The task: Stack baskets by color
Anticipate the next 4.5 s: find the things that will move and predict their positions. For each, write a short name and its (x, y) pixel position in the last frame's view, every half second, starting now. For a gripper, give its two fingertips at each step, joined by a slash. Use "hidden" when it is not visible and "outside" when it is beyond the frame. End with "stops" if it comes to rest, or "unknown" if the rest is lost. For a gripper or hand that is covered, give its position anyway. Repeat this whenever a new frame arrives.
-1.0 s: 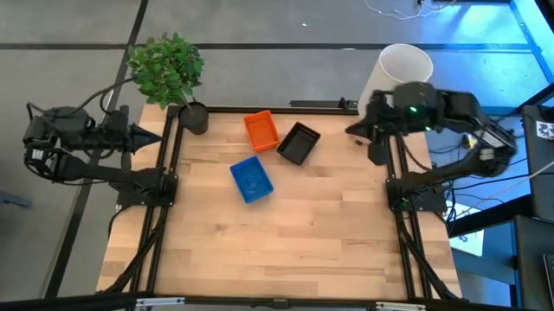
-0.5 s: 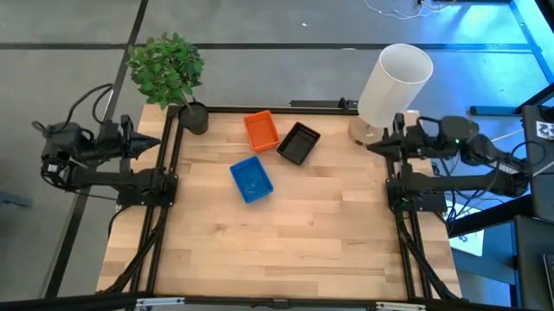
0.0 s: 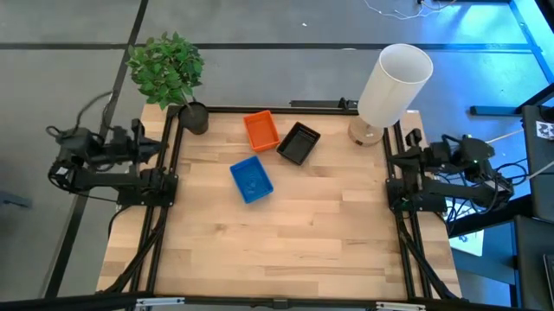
robot's left gripper: (168, 145)/(168, 145) (187, 148)/(187, 148) (213, 160)/(213, 160) (219, 173)/(219, 173) stops
robot's right gripper: (385, 158)/(385, 158) (373, 165)/(373, 165) (353, 176)/(353, 176) (349, 181)/(349, 181) stops

